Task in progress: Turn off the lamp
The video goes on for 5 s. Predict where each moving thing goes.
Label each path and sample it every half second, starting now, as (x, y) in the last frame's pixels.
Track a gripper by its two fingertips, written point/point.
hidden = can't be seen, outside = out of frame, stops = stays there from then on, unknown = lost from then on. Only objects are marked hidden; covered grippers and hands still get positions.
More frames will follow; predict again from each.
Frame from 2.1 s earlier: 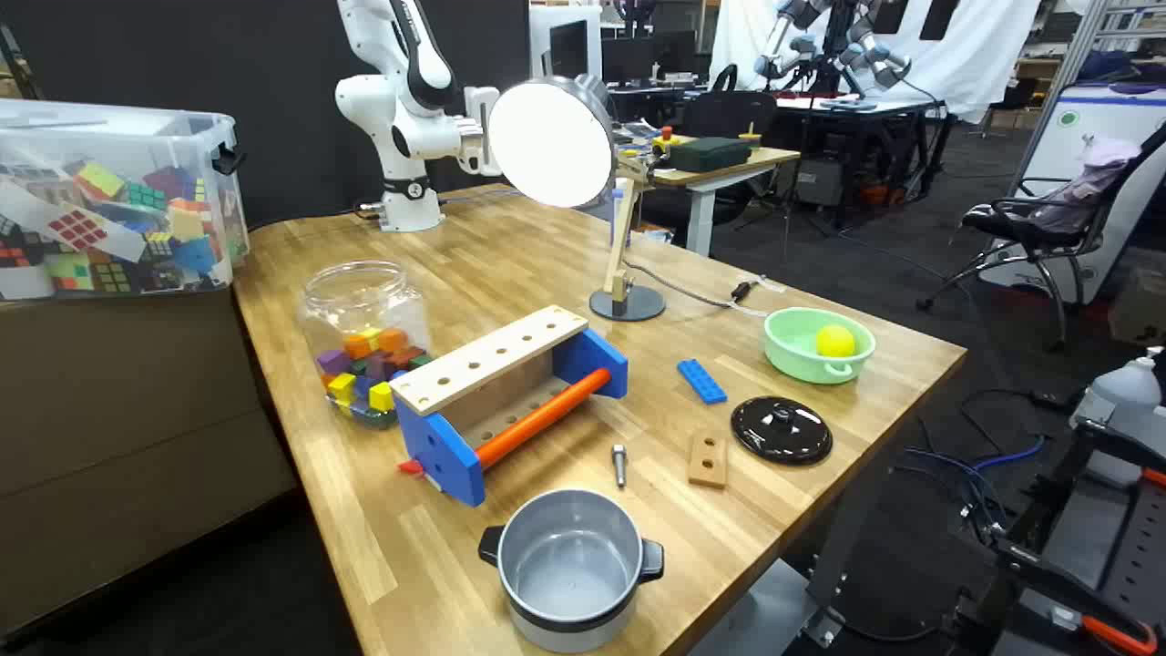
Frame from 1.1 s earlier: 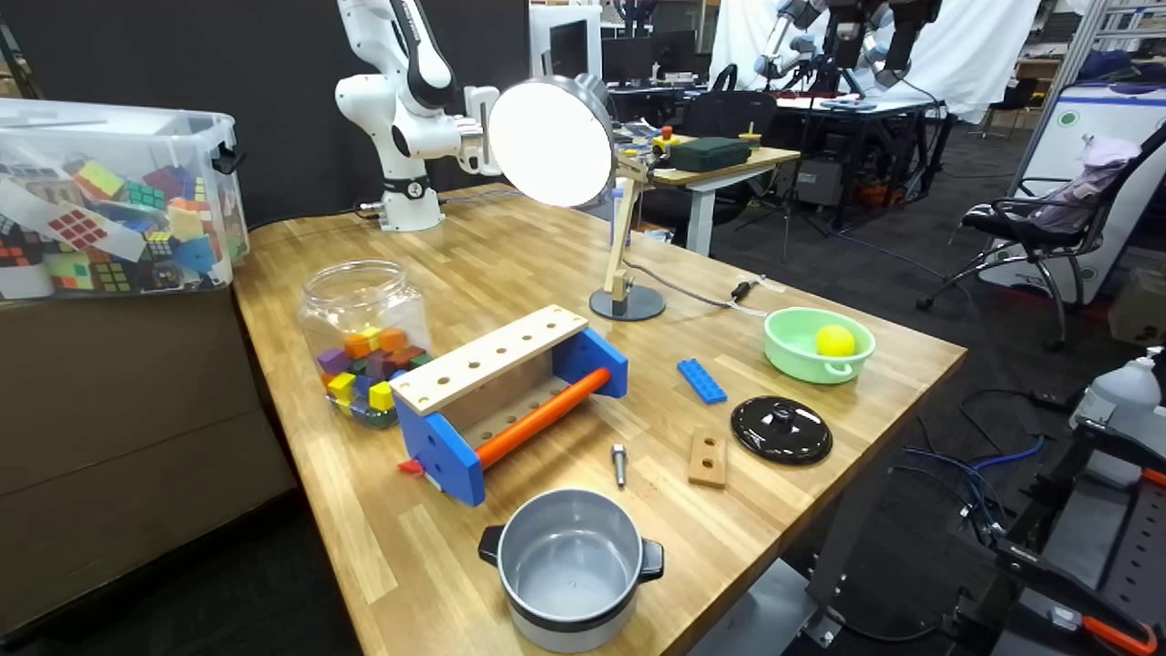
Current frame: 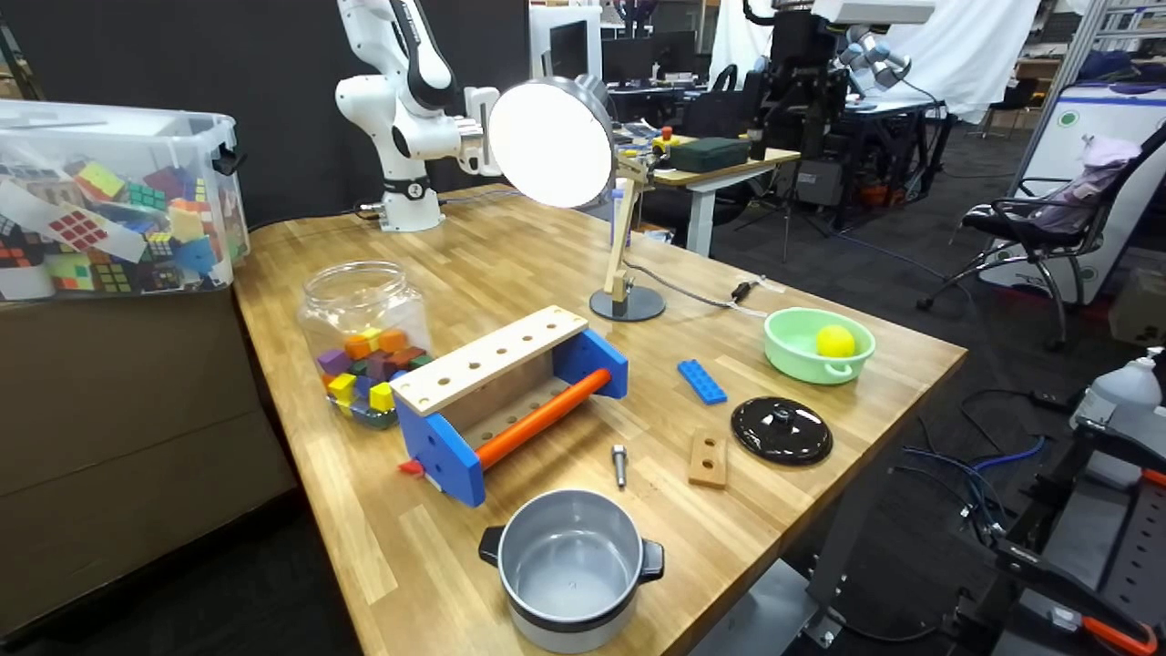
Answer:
gripper: (809, 152)/(760, 158) (805, 159)/(756, 164) (794, 197)/(746, 202) (791, 195)/(744, 199) (791, 195)/(746, 202) (771, 227)/(732, 241) (768, 224)/(729, 238) (763, 227)/(724, 241) (750, 241)/(712, 254) stops

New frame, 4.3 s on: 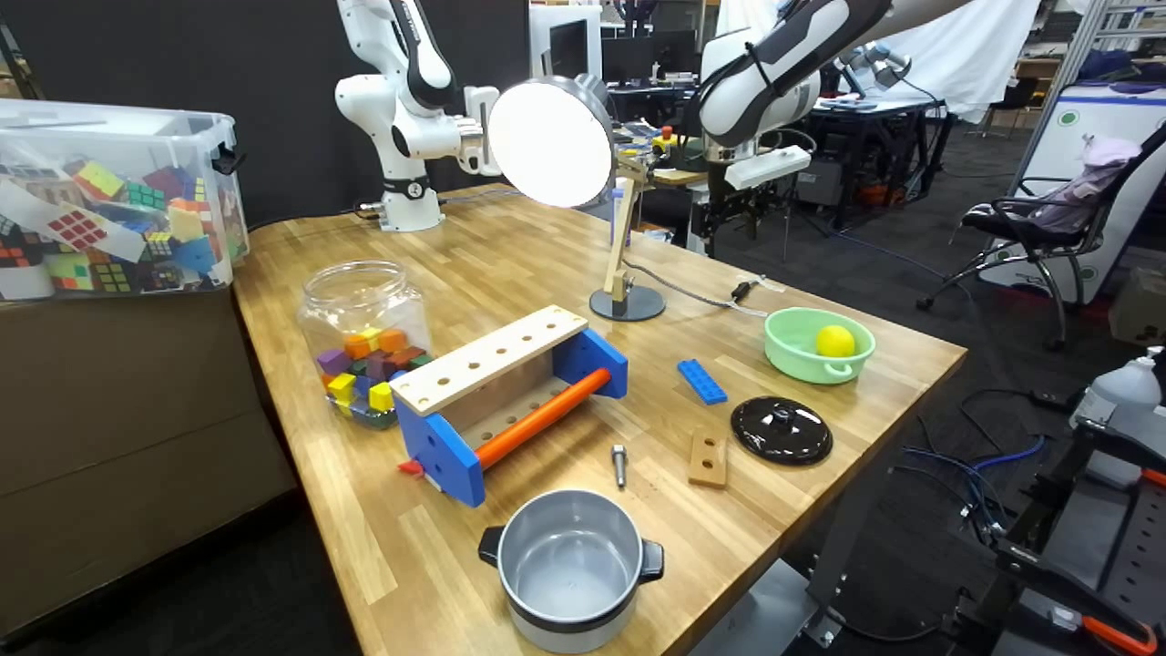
gripper: (749, 237)/(712, 252) (749, 237)/(712, 252) (752, 251)/(717, 266) (751, 259)/(720, 276) (752, 257)/(721, 275) (748, 259)/(721, 277) (738, 272)/(727, 280) (736, 280)/(735, 280) stops

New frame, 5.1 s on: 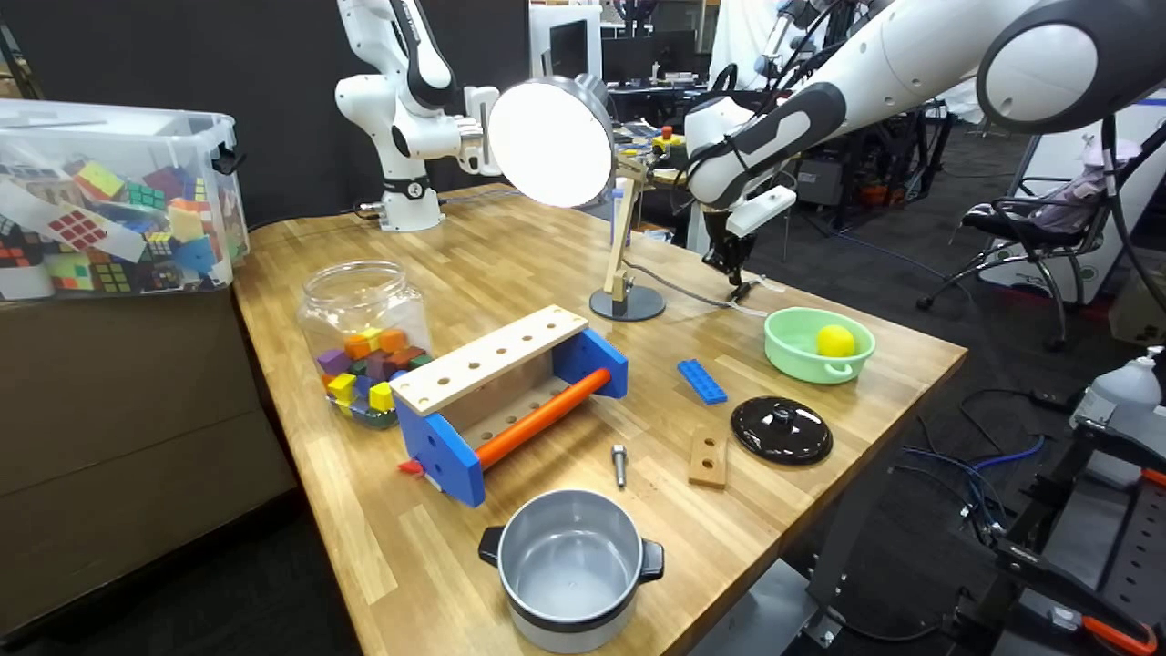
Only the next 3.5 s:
gripper: (736, 282)/(736, 282) (735, 281)/(735, 281) (735, 277)/(735, 278) (736, 278)/(736, 278) (740, 274)/(740, 274) (750, 284)/(750, 285) (750, 282)/(749, 283) (752, 255)/(736, 268)

